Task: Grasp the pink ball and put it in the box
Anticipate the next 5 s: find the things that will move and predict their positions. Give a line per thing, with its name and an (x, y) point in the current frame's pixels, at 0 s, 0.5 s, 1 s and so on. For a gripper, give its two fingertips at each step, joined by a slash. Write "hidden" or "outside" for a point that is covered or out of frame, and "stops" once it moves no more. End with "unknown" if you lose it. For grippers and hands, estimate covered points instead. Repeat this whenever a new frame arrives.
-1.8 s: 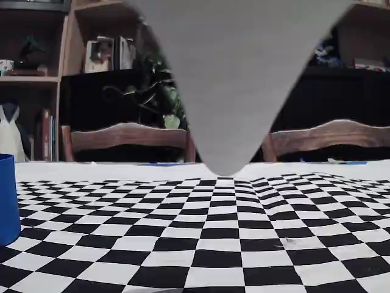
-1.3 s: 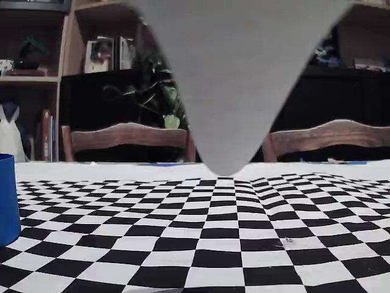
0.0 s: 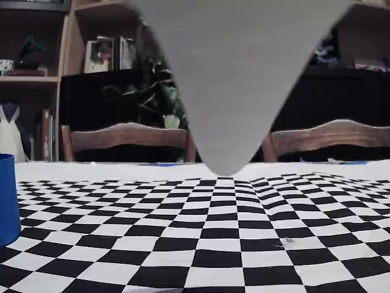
white robot gripper: (222, 170)/(225, 175) (222, 170)/(225, 175) (222, 170)/(225, 175) (221, 158)/(224, 162) (220, 137)/(223, 142) (219, 117)/(222, 122) outside outside outside outside outside

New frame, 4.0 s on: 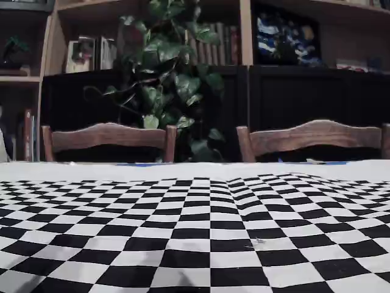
pink faceted ball: hidden hidden (378, 181) (317, 182) (275, 182) (247, 183) (218, 183) (207, 184) (207, 184) (209, 184) (212, 183)
white robot gripper: outside outside outside outside outside outside outside outside (126, 29)/(241, 30) (130, 42)/(239, 43) (134, 55)/(238, 56)

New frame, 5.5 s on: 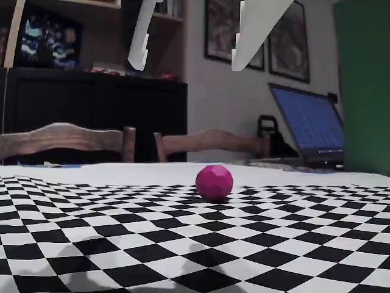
pink faceted ball: (214, 183) (206, 183) (197, 183) (194, 183) (198, 183) (197, 182) (195, 182) (192, 182) (187, 183) (189, 182) (192, 182)
white robot gripper: (138, 68)/(236, 70) (142, 85)/(235, 86) (146, 102)/(233, 103) (148, 114)/(232, 116) (147, 119)/(230, 122) (149, 128)/(229, 131) (151, 139)/(228, 141) (153, 146)/(227, 149) (155, 153)/(225, 156) (157, 156)/(225, 160) (159, 160)/(225, 163)

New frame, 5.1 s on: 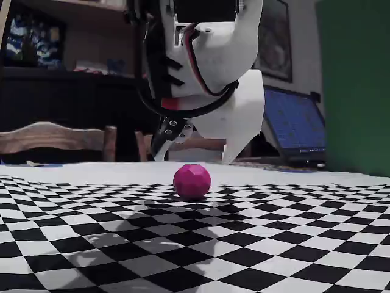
pink faceted ball: (192, 182) (192, 182) (193, 182) (193, 182) (192, 182) (192, 182) (192, 182) (192, 182) (192, 183) (198, 182) (204, 181)
white robot gripper: (159, 161)/(225, 164) (160, 164)/(224, 167) (160, 167)/(224, 170) (160, 175)/(224, 178) (161, 178)/(223, 181) (162, 182)/(223, 185) (162, 184)/(223, 187) (162, 185)/(223, 188) (162, 186)/(223, 189) (172, 186)/(224, 189) (181, 187)/(224, 189)

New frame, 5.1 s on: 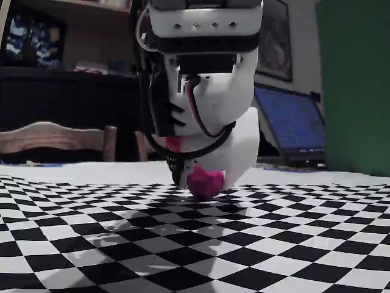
pink faceted ball: (205, 181) (204, 112) (203, 43) (203, 1) hidden hidden hidden hidden hidden hidden (203, 4)
white robot gripper: (183, 187)/(224, 189) (181, 121)/(225, 122) (179, 55)/(226, 55) (177, 15)/(227, 15) outside outside outside outside outside outside (170, 26)/(234, 26)

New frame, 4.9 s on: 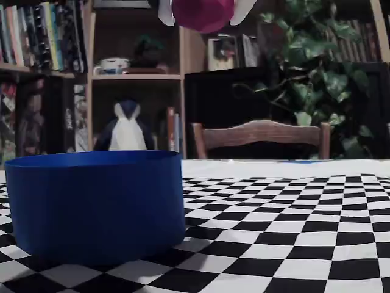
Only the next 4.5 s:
pink faceted ball: (203, 3) (203, 10) (203, 17) (203, 26) (203, 35) (203, 54) (203, 72) (204, 89) (204, 97) (204, 105)
white robot gripper: (170, 24)/(234, 24) (169, 32)/(235, 31) (168, 40)/(236, 39) (167, 49)/(237, 49) (166, 59)/(238, 59) (166, 76)/(238, 77) (166, 94)/(238, 95) (167, 110)/(238, 111) (167, 118)/(238, 119) (168, 126)/(238, 126)

